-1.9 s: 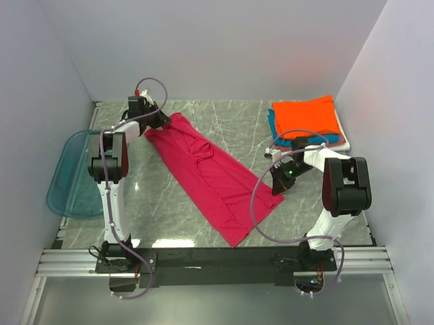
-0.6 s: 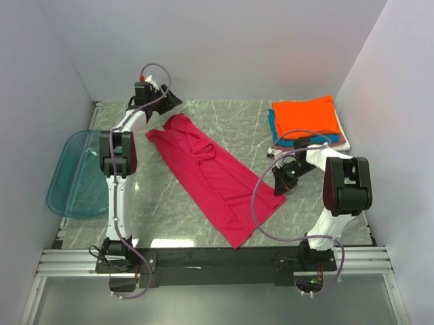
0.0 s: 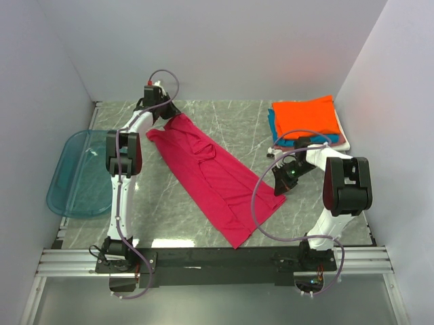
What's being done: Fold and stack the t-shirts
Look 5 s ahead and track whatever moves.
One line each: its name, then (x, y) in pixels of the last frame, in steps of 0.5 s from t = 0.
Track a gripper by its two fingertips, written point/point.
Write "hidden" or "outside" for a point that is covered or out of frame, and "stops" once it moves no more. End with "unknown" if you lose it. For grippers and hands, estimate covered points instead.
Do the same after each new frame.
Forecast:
crimson t-shirt: (215, 179) (216, 179) (217, 179) (217, 179) (217, 179) (217, 179) (211, 173) (208, 168) stops
robot's left gripper: (181, 113)/(181, 113) (176, 111)/(176, 111) (172, 112)/(180, 107) (144, 89)/(159, 82) (149, 153)/(159, 143) (151, 141)/(156, 136) (155, 122)/(155, 122) (147, 118)/(157, 113) (186, 127)/(200, 135) (208, 223)/(217, 234) (215, 225)/(218, 228)
robot's right gripper: (275, 194)/(275, 194) (278, 194)/(278, 194) (277, 196)/(281, 193) (279, 181)/(287, 173) (267, 170)/(275, 158) (265, 181)/(272, 169) (263, 190)/(267, 177) (260, 200)/(258, 182) (272, 200)/(265, 182) (275, 205)/(268, 188) (273, 211)/(265, 195)

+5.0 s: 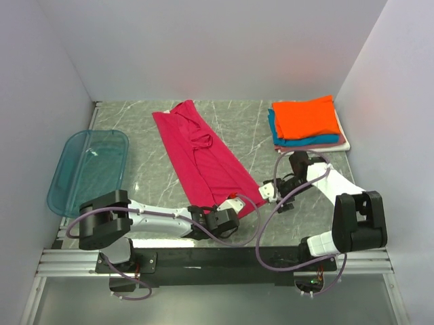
crimson t-shirt: (207, 168) (205, 169) (205, 171) (207, 179) (206, 176) (204, 166) (204, 167) (206, 177) (208, 180) stops
robot's left gripper: (215, 226)/(218, 228) (215, 230)/(216, 231) (215, 233)/(217, 234) (215, 247)/(216, 249) (215, 212)/(217, 213) (185, 179)/(187, 179) (195, 182)/(197, 183) (215, 232)/(217, 233) (217, 251)/(221, 256) (192, 239)/(211, 242) (200, 234)/(217, 240)
robot's right gripper: (273, 211)/(265, 195) (266, 206)/(259, 193) (260, 203)/(260, 203) (264, 213)/(264, 213) (254, 199)/(254, 199) (232, 162)/(232, 162) (237, 168)/(237, 168) (263, 211)/(263, 211) (267, 219)/(265, 211) (265, 220)/(262, 207) (267, 220)/(264, 207)

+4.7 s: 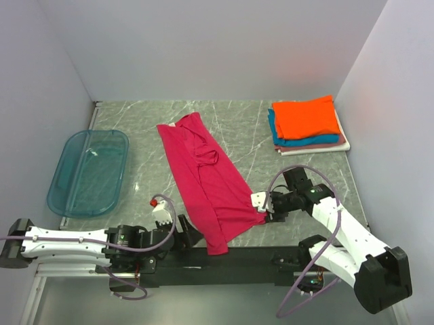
crimson t-shirt: (209, 183) (209, 180) (209, 179) (209, 179) (209, 179) (209, 179) (208, 181) (207, 183) (207, 181) (205, 175) (204, 169)
robot's left gripper: (188, 237)/(203, 235) (215, 238)/(228, 249) (214, 243)/(225, 254) (217, 244)/(225, 252) (212, 238)/(220, 245) (221, 239)/(221, 239) (218, 247)/(218, 247) (218, 251)/(218, 251) (217, 247)/(217, 247) (205, 216)/(205, 216) (177, 178)/(177, 178)
robot's right gripper: (264, 219)/(261, 205) (270, 219)/(268, 206) (271, 220)/(268, 208) (271, 221)/(268, 209) (271, 221)/(268, 209) (272, 222)/(269, 210) (268, 226)/(263, 214) (266, 225)/(264, 220) (262, 219)/(262, 219) (251, 195)/(251, 195) (224, 152)/(224, 152)

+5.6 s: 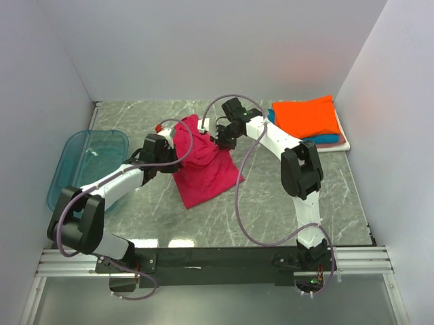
crimson t-shirt: (203, 162) (202, 162) (201, 162) (200, 161) (200, 161) (198, 161) (197, 160) (195, 160) stops
robot's left gripper: (181, 166)/(181, 166) (178, 165)/(178, 165) (151, 137)/(171, 135) (194, 182)/(208, 195) (185, 196)/(197, 208) (188, 198)/(195, 206) (188, 199)/(190, 200) (184, 200)/(185, 201) (182, 201)/(183, 202) (178, 203)/(179, 204) (183, 200)/(184, 201)
robot's right gripper: (220, 149)/(220, 149) (219, 144)/(219, 144) (218, 134)/(222, 125) (250, 183)/(244, 169) (248, 180)/(243, 166) (245, 185)/(239, 172) (239, 184)/(233, 172) (234, 185)/(228, 174) (233, 187)/(227, 176) (230, 186)/(229, 184) (227, 187)/(227, 187)

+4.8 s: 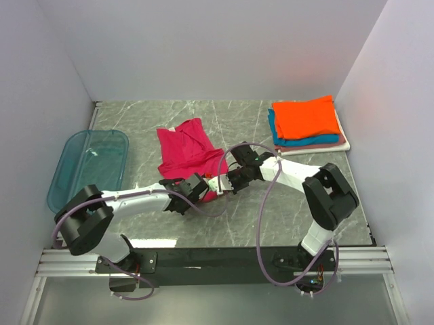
crimson t-shirt: (193, 161) (194, 164) (196, 167) (197, 167) (199, 169) (203, 175) (206, 180) (202, 172) (199, 163) (197, 159) (197, 159)
robot's left gripper: (180, 203)/(180, 204) (185, 200)/(185, 201) (185, 202)/(185, 202) (185, 204)/(185, 204) (184, 201)/(184, 202) (195, 208)/(195, 208) (197, 203)/(197, 203) (171, 167)/(171, 168) (169, 151)/(170, 151) (169, 147)/(169, 147) (136, 117)/(159, 118)
robot's right gripper: (229, 187)/(229, 187) (227, 190)/(227, 190) (230, 195)/(230, 195) (234, 194)/(234, 194) (235, 191)/(235, 191) (246, 200)/(246, 200) (248, 198)/(248, 198) (225, 152)/(225, 152) (223, 144)/(223, 144) (221, 138)/(221, 138) (224, 133)/(233, 127)

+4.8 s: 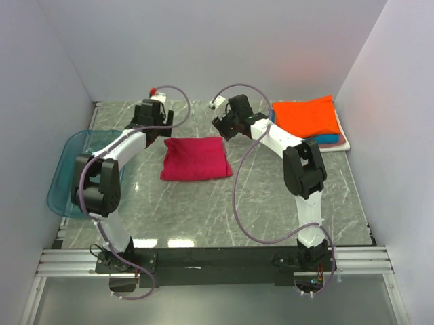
crimson t-shirt: (197, 159) (197, 159) (197, 159) (200, 160) (205, 162) (209, 163) (210, 163) (210, 163) (215, 160) (229, 152) (242, 145)
robot's left gripper: (144, 126)/(165, 129) (156, 127)/(170, 127) (158, 154)/(173, 153) (152, 165)/(168, 163) (160, 161)/(173, 158) (177, 155)/(187, 152) (179, 154)/(182, 153) (166, 145)/(171, 144) (147, 130)/(157, 129) (140, 158)/(152, 158) (139, 157)/(151, 157)
robot's right gripper: (221, 134)/(228, 127) (227, 138)/(235, 135) (223, 162)/(233, 162) (213, 168)/(222, 170) (225, 169)/(225, 169) (233, 172)/(233, 172) (233, 172)/(233, 172) (235, 172)/(235, 172) (240, 169)/(240, 169) (253, 145)/(253, 145) (266, 129)/(266, 129)

